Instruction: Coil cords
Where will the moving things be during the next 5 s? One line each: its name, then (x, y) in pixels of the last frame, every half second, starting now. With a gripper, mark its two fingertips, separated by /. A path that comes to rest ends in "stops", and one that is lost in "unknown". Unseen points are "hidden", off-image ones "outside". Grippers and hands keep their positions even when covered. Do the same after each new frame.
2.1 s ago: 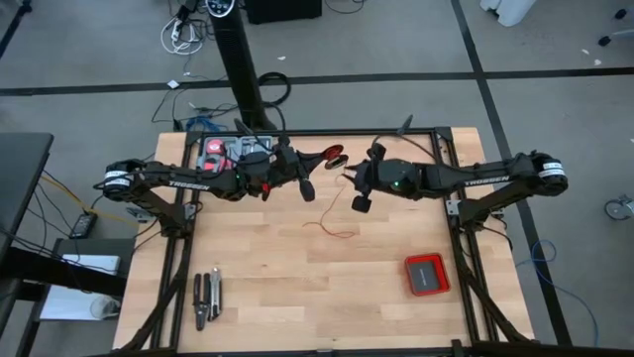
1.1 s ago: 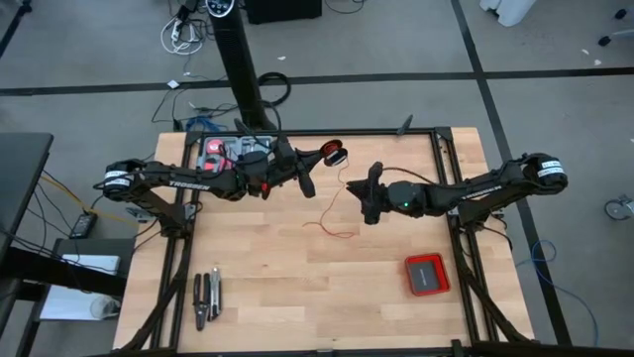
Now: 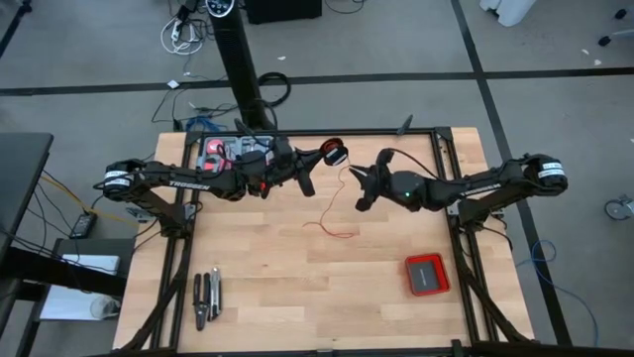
red wire spool: (334, 152) (334, 152) (333, 152) (333, 152) (336, 153) (338, 154) (339, 156) (341, 160) stops
robot's right gripper: (349, 169)/(350, 167) (345, 174)/(345, 172) (348, 174)/(348, 172) (351, 177)/(352, 171) (347, 180)/(348, 174) (350, 174)/(347, 170) (343, 185)/(344, 180) (353, 189)/(356, 185) (350, 188)/(352, 185) (358, 184)/(359, 183) (358, 188)/(359, 186)

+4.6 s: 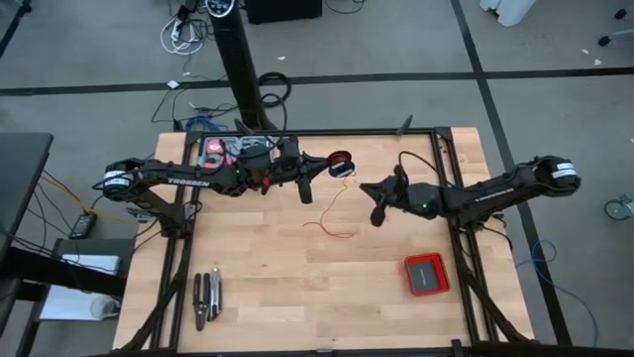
red wire spool: (341, 164) (340, 162) (339, 161) (339, 159) (339, 157) (338, 151) (335, 147) (331, 145) (328, 144) (329, 148) (334, 154)
robot's left gripper: (332, 161)/(332, 161) (331, 159)/(331, 159) (330, 156)/(330, 156) (330, 158)/(330, 158) (330, 157)/(330, 157) (329, 151)/(329, 151) (329, 146)/(329, 146) (321, 143)/(321, 143) (320, 145)/(320, 145) (319, 147)/(319, 147) (325, 153)/(325, 153)
robot's right gripper: (360, 186)/(360, 185) (356, 188)/(357, 185) (355, 175)/(356, 171) (351, 175)/(352, 171) (349, 170)/(350, 167) (345, 159)/(345, 159) (339, 159)/(339, 159) (326, 168)/(326, 168) (321, 170)/(321, 170) stops

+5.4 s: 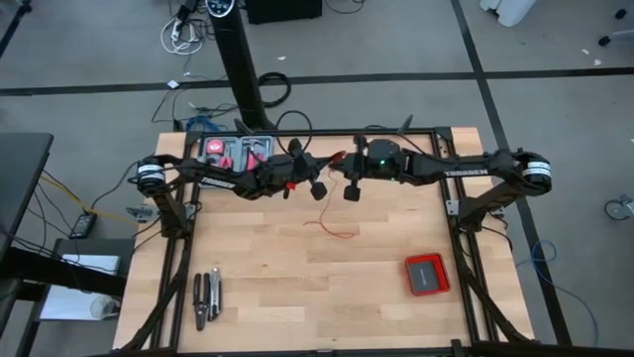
robot's left gripper: (331, 160)/(331, 160) (325, 159)/(325, 159) (320, 157)/(320, 157) (321, 152)/(321, 152) (323, 147)/(323, 147) (327, 150)/(327, 150) stops
robot's right gripper: (328, 167)/(328, 167) (340, 159)/(341, 157) (345, 158)/(345, 156) (343, 166)/(343, 165) (346, 172)/(346, 171) (343, 185)/(342, 179) (342, 183)/(344, 176) (340, 179)/(342, 173) (346, 170)/(349, 165) (345, 164)/(349, 158) (345, 159)/(348, 156)

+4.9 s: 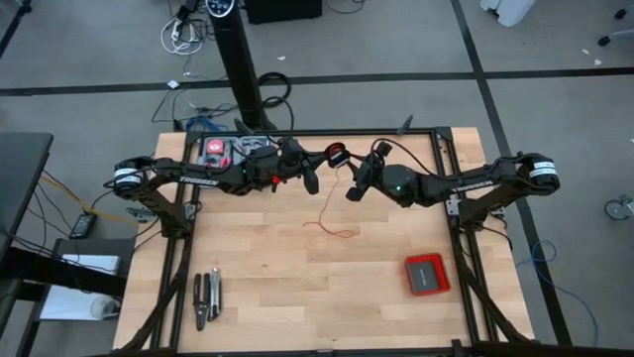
red wire spool: (337, 155) (338, 155) (338, 156) (338, 156) (337, 156) (337, 160) (336, 164) (337, 167) (338, 169) stops
robot's right gripper: (345, 160)/(348, 155) (345, 161)/(346, 161) (349, 165)/(349, 165) (346, 178)/(346, 178) (343, 181)/(343, 181) (333, 186)/(334, 186) (351, 186)/(353, 180) (353, 182)/(355, 177) (347, 179)/(348, 173) (346, 176)/(346, 176) (345, 185)/(345, 185)

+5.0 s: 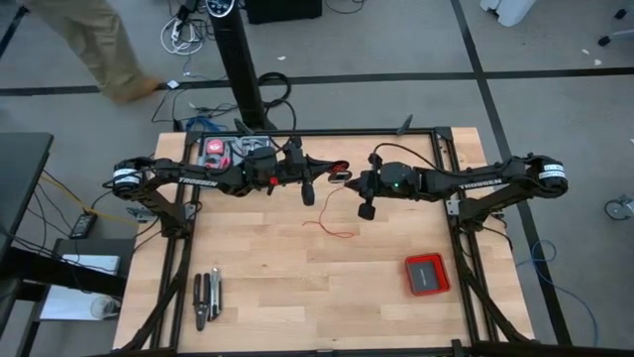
robot's left gripper: (333, 164)/(333, 164) (333, 166)/(333, 166) (335, 175)/(335, 175) (335, 175)/(335, 175) (335, 175)/(335, 175) (335, 174)/(335, 174) (333, 166)/(335, 173) (328, 164)/(329, 173) (338, 173)/(339, 182) (344, 177)/(345, 186) (343, 177)/(343, 178)
robot's right gripper: (345, 185)/(345, 185) (355, 185)/(356, 178) (361, 169)/(362, 161) (349, 174)/(349, 166) (339, 175)/(338, 168) (337, 174)/(337, 173) (337, 173)/(337, 173) (349, 163)/(349, 163) (350, 151)/(350, 151) (342, 155)/(342, 155) (342, 158)/(342, 158)

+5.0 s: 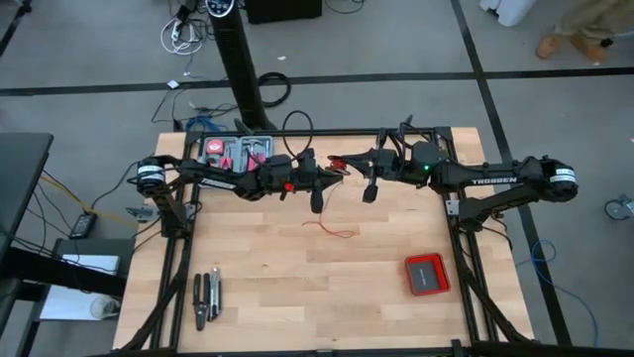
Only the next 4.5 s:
robot's left gripper: (343, 177)/(343, 178) (332, 171)/(332, 171) (329, 171)/(329, 171) (331, 169)/(331, 169) (334, 168)/(334, 168) (334, 168)/(334, 168) (335, 169)/(335, 171) (335, 168)/(335, 171) (335, 171)/(337, 177) (339, 175)/(341, 182)

